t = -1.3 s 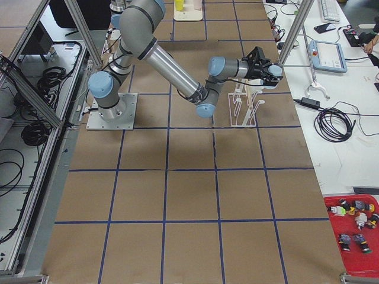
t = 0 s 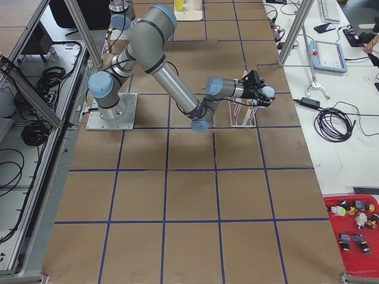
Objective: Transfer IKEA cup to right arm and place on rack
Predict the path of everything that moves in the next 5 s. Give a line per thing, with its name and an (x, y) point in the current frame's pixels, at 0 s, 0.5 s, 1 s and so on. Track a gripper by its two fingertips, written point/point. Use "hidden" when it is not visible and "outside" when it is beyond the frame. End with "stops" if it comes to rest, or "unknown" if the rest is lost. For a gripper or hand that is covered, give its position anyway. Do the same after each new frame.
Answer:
light blue cup: (266, 96) (262, 103) (259, 107) stops
robot's right gripper: (274, 90)/(277, 99) (271, 89)/(275, 103) (271, 85)/(276, 100) (269, 78)/(272, 94) (256, 70)/(255, 85) (226, 50)/(226, 64) (194, 25)/(195, 38) (181, 25)/(181, 38) (192, 28)/(192, 41) (195, 29)/(195, 42) (195, 31)/(196, 44)

